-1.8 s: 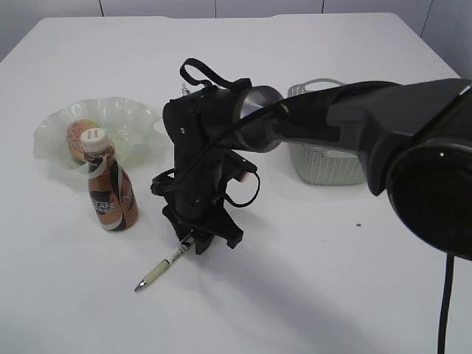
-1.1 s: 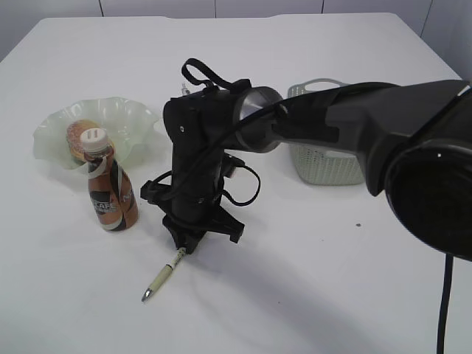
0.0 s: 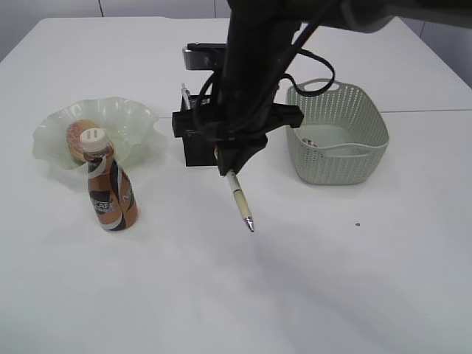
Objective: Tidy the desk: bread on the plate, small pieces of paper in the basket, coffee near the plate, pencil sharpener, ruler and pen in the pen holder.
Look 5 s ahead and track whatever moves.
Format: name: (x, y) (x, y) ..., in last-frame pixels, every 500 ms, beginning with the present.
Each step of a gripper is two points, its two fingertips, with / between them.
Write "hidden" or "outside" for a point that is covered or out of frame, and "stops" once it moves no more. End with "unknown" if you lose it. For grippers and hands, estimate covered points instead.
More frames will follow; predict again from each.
cream and white pen: (235, 185) (255, 145) (275, 105) (274, 59) (246, 39) (227, 40) (217, 56) (211, 62) (206, 117) stops
robot's right gripper: (226, 168)/(231, 167) (295, 178)/(300, 177) (275, 105)/(280, 105) (272, 47)/(277, 47) (245, 22)/(250, 23) (227, 28)/(231, 29) (217, 43)/(220, 44) (212, 44)/(217, 44) (210, 44)/(218, 44) (219, 61)/(229, 60) (258, 69)/(269, 67)

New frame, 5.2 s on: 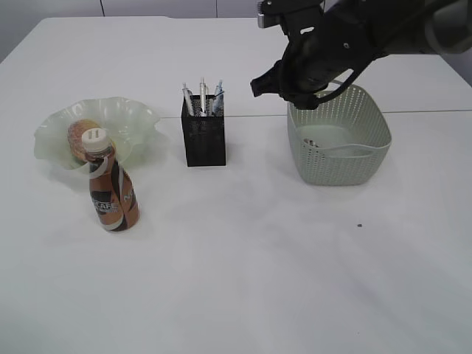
robot's right gripper: (280, 90)/(290, 86) (302, 140)/(312, 135) (366, 131)/(377, 127) (454, 132)/(471, 131) outside outside stops

